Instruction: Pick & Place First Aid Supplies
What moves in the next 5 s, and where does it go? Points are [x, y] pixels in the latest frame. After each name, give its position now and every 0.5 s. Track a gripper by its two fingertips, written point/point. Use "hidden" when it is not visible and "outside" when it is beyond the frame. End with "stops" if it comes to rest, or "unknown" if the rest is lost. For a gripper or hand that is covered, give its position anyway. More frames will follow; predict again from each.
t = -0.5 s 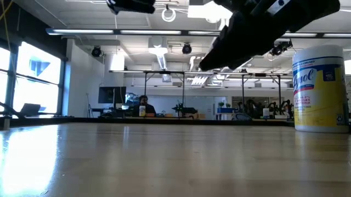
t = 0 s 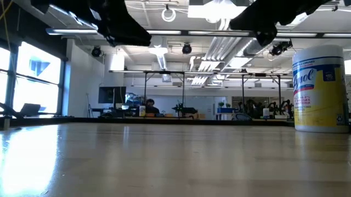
robot's left gripper: [151, 42]/[152, 37] [121, 54]/[122, 50] [108, 54]/[107, 49] [94, 49]/[93, 44] [94, 61]/[94, 57] [95, 57]/[95, 57] stops
robot's right gripper: [227, 26]/[227, 26] outside outside outside/[290, 1] [280, 44]/[280, 44] [277, 46]/[277, 46] stops

